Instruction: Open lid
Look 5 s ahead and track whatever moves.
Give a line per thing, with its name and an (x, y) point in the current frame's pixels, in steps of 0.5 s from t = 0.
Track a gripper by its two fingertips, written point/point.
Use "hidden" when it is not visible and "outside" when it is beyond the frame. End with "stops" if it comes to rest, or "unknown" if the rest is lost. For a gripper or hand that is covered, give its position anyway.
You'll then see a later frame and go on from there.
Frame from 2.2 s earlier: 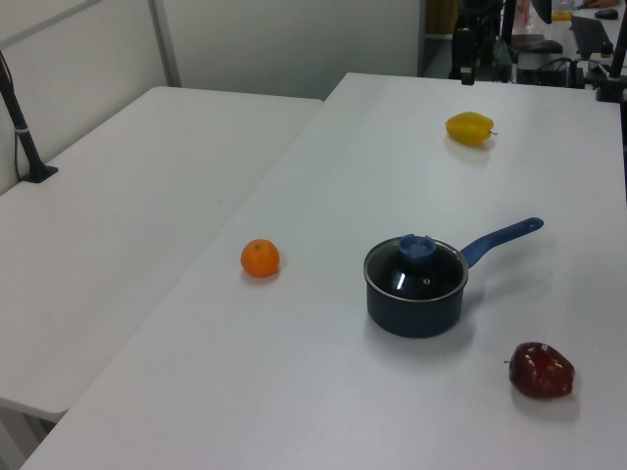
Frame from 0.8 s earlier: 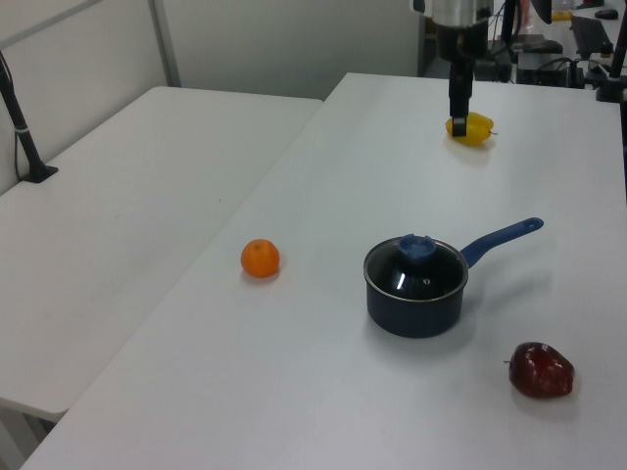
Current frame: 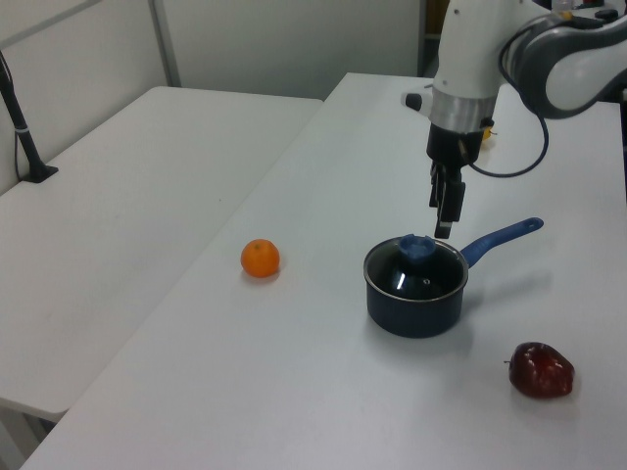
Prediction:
glass lid with blue knob: (416, 266) (416, 266) (416, 266) (416, 266) (416, 266) (416, 266) (416, 266) (416, 266) (414, 264) (411, 251) (408, 220)
gripper: (434, 207)/(440, 236) (428, 220)/(428, 248) (430, 227)/(428, 257) (426, 236)/(422, 264) (423, 237)/(420, 261) (421, 230)/(419, 259) (420, 231)/(418, 258) (419, 232)/(418, 259) (418, 237)/(417, 258) (414, 226)/(413, 246) (410, 198)/(407, 217)

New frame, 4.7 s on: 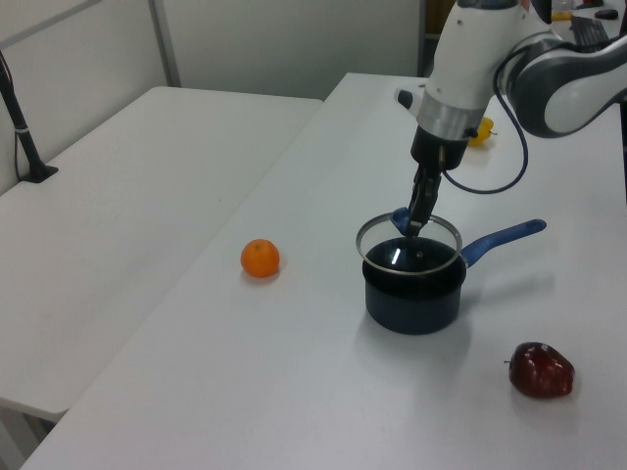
glass lid with blue knob: (409, 241) (407, 205) (412, 173) (422, 158) (428, 167) (432, 186) (431, 198) stops
gripper: (413, 212)/(410, 232) (411, 184)/(405, 202) (418, 143)/(410, 158) (432, 131)/(422, 145) (431, 142)/(422, 156) (438, 164)/(429, 178) (437, 177)/(428, 191) (438, 178)/(429, 192) (443, 182)/(433, 197) (454, 172)/(439, 193) (464, 127)/(449, 150)

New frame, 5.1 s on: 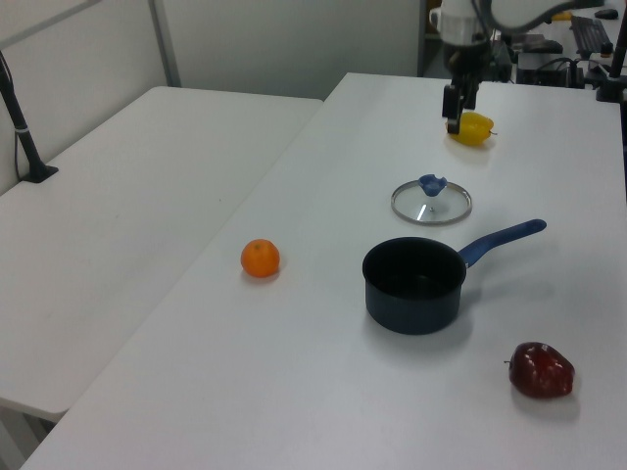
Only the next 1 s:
gripper: (468, 110)/(453, 133) (495, 71)/(481, 94) (501, 63)/(485, 82)

